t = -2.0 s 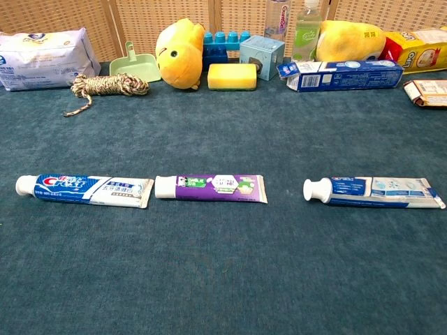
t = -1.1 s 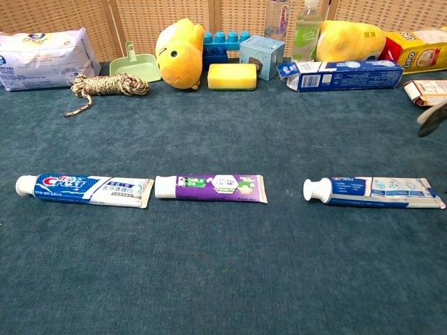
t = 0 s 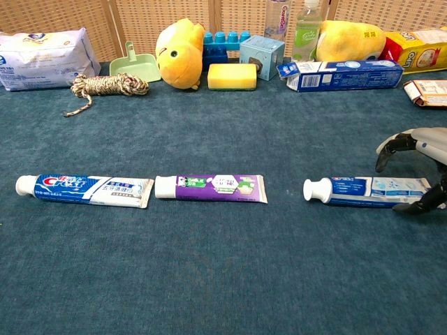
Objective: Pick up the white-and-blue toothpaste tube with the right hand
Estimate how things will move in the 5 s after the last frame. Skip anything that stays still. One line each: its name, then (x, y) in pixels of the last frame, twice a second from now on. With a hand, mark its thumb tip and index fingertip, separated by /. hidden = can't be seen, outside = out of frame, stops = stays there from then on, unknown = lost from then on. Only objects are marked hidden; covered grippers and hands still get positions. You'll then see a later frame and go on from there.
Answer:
white-and-blue toothpaste tube: (374, 193) (373, 191) (367, 177) (371, 156) (378, 142) (371, 135) (345, 152) (316, 155) (295, 164) (287, 171) (290, 174)
left robot hand: outside outside outside outside outside outside (51, 134)/(89, 84) (121, 151)/(152, 110) (163, 157)/(190, 119) (180, 162)/(206, 127) (190, 164)/(212, 135)
right robot hand: (394, 208)/(378, 170) (393, 207)/(377, 176) (378, 191)/(370, 160) (377, 170)/(374, 139) (384, 156)/(382, 124) (382, 150)/(379, 117) (355, 168)/(352, 131) (324, 171)/(324, 132) (304, 180)/(304, 138) (296, 188)/(296, 144) (298, 192)/(298, 147)

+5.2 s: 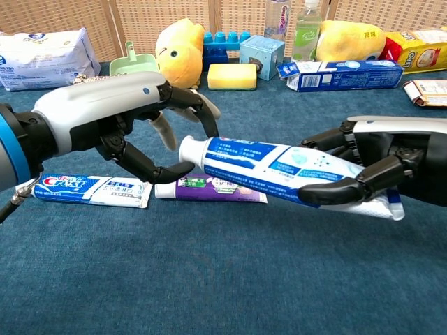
white-and-blue toothpaste tube: (291, 174) (300, 172) (302, 171) (301, 169) (302, 168) (303, 160) (310, 147) (319, 139) (301, 157) (287, 164) (285, 164)
left robot hand: (193, 165)/(214, 138) (198, 158)/(215, 135) (198, 156)/(215, 134) (195, 152)/(213, 132) (190, 147)/(211, 130) (180, 134)/(204, 119) (151, 108)/(182, 84) (116, 83)/(153, 39) (126, 110)/(162, 45) (164, 131)/(197, 65) (170, 131)/(202, 72)
right robot hand: (298, 193)/(299, 148) (308, 192)/(308, 147) (310, 191)/(310, 147) (312, 191)/(312, 147) (314, 192)/(313, 148) (315, 182)/(319, 140) (323, 166)/(330, 127) (331, 157)/(338, 120) (310, 176)/(315, 137) (295, 184)/(298, 139) (292, 183)/(294, 137)

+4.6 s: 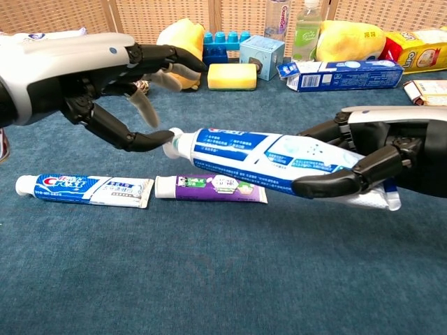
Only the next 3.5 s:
white-and-blue toothpaste tube: (285, 165) (286, 163) (286, 157) (290, 148) (313, 131) (366, 114) (398, 124) (403, 167)
left robot hand: (172, 134)/(205, 68) (170, 130)/(200, 74) (165, 135)/(200, 72) (159, 127)/(193, 60) (68, 77)/(101, 6) outside outside outside
right robot hand: (293, 186)/(294, 140) (292, 181)/(294, 136) (292, 174)/(298, 129) (296, 166)/(309, 120) (318, 144)/(330, 107) (368, 128)/(378, 92) (424, 126)/(410, 97) outside

